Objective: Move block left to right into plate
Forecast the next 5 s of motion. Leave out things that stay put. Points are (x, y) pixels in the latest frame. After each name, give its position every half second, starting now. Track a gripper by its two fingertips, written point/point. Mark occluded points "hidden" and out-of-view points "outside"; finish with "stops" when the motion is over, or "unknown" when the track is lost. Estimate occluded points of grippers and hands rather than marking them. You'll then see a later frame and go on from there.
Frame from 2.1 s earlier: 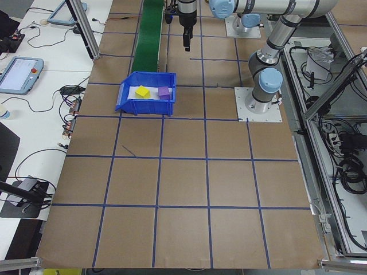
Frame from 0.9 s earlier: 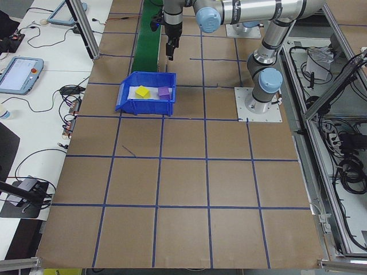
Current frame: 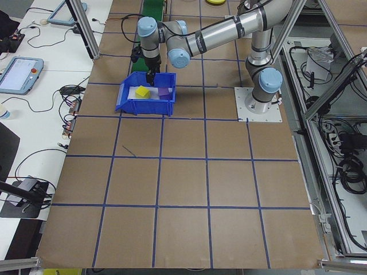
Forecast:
purple block: (164, 93) (164, 93) (164, 93) (163, 93) (162, 87) (161, 82) (157, 72) (153, 59) (150, 51) stops
robot's left gripper: (152, 85)/(158, 73) (155, 95)/(159, 83) (160, 98)/(162, 86) (161, 98)/(161, 86) (162, 94)/(162, 92) (159, 88)/(159, 86) (158, 66)/(158, 62) (153, 45)/(154, 42) (148, 53)/(150, 42) (147, 55)/(150, 44) (142, 57)/(147, 45)

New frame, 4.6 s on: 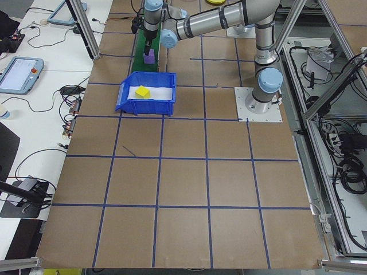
purple block: (149, 56) (149, 53) (150, 50) hidden hidden (151, 38) (151, 36) (151, 33) hidden hidden hidden
yellow block: (143, 93) (143, 93) (143, 93) (143, 93) (143, 93) (143, 93) (143, 93) (143, 92) (143, 78) (142, 65) (143, 55)
robot's left gripper: (147, 54)/(150, 43) (141, 60)/(146, 48) (138, 79)/(144, 67) (137, 92)/(146, 81) (137, 97)/(146, 86) (138, 98)/(146, 88) (138, 97)/(146, 86) (142, 97)/(146, 92) (140, 88)/(144, 84) (140, 63)/(143, 59) (144, 55)/(147, 51)
robot's right gripper: outside outside outside outside outside outside outside (151, 0)/(152, 1) (149, 2)/(150, 4) (148, 5)/(150, 6) (148, 6)/(150, 8)

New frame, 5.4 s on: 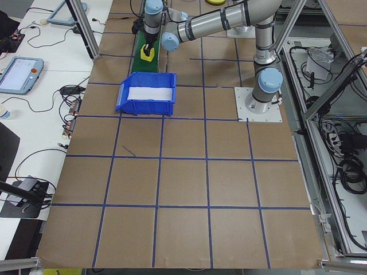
yellow block: (147, 53) (148, 56) (149, 57) (150, 53) (150, 50) (151, 47) (151, 44) (152, 41) (152, 37) (152, 34) (153, 31)
robot's left gripper: (147, 56)/(151, 49) (146, 58)/(152, 47) (146, 52)/(152, 42) (166, 45)/(170, 34) (182, 43)/(182, 31) (182, 44)/(182, 32) (179, 45)/(182, 34) (179, 45)/(181, 33) (180, 43)/(181, 32) stops
robot's right gripper: (148, 10)/(150, 11) (148, 12)/(150, 14) (149, 16)/(150, 15) (152, 17)/(152, 16) (154, 6)/(153, 4) outside outside outside outside outside outside

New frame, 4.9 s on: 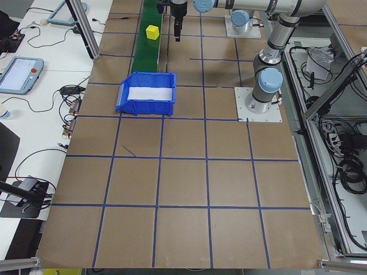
yellow block: (153, 32) (153, 29) (153, 26) (154, 23) (154, 21) (154, 18) (155, 15) (155, 13) (155, 9) hidden hidden
robot's right gripper: outside (145, 3)/(151, 4) (144, 6)/(150, 7) (144, 7)/(151, 7) (145, 7)/(151, 7) (145, 8)/(151, 8) (146, 9)/(152, 9) (150, 12)/(155, 10) (155, 13)/(156, 12) outside outside

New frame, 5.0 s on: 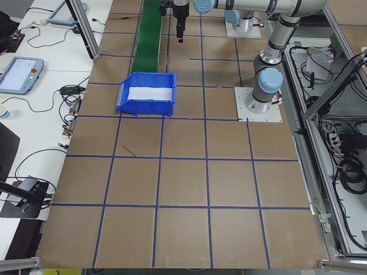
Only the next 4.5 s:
robot's left gripper: (181, 42)/(183, 31) (181, 42)/(183, 31) (181, 42)/(183, 31) (181, 42)/(183, 31) (181, 42)/(183, 31) (181, 42)/(183, 31) (181, 44)/(183, 33) (183, 50)/(185, 38) (179, 36)/(181, 25) (181, 35)/(183, 25)

